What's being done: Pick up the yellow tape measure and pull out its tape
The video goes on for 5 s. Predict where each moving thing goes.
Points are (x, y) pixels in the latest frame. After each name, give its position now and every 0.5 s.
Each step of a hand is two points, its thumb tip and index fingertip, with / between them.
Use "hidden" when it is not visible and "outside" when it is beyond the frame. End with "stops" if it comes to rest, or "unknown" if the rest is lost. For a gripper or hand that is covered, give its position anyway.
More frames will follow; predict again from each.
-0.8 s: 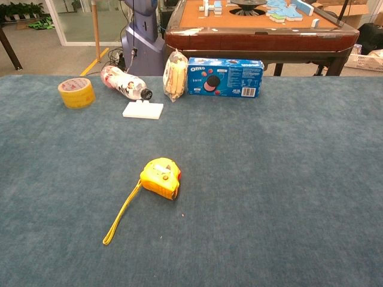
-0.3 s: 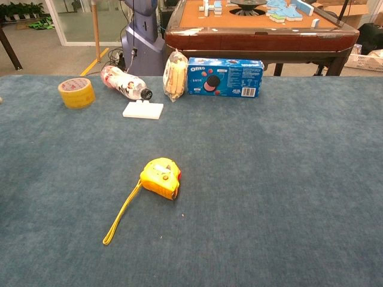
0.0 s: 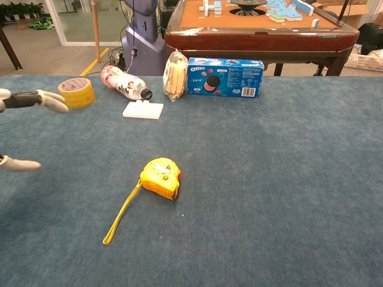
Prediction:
yellow tape measure: (160, 178) (160, 178) (160, 178) (160, 178) (161, 180) (161, 175) (150, 140) (136, 108) (136, 93) (148, 90) (159, 88)
left robot hand: (40, 166)/(68, 111) (108, 188)/(139, 142) (133, 194)/(166, 151) (142, 199)/(172, 160) (151, 198)/(177, 164) (157, 190)/(175, 158) (148, 155)/(163, 124) (138, 121)/(147, 91) (139, 104)/(141, 77) (152, 100)/(152, 74) (163, 96)/(161, 72)
right robot hand: outside outside outside outside outside outside outside (312, 81)/(293, 30) (230, 91)/(219, 37) (205, 89)/(199, 36) (184, 87)/(181, 35)

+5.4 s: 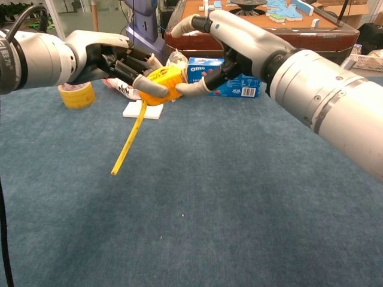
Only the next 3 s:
yellow tape measure: (162, 85) (160, 85) (158, 83) (154, 81) (153, 81) (151, 81) (144, 85)
left robot hand: (168, 93)/(164, 69) (165, 93)/(162, 69) (162, 90)/(158, 67) (159, 88)/(154, 66) (157, 87)/(153, 65) (156, 87)/(151, 66) (149, 91)/(145, 70)
right robot hand: (176, 87)/(173, 36) (175, 84)/(174, 33) (181, 71)/(180, 26) (190, 59)/(190, 32) (190, 56)/(193, 45) (194, 51)/(197, 47) (207, 36)/(210, 34)

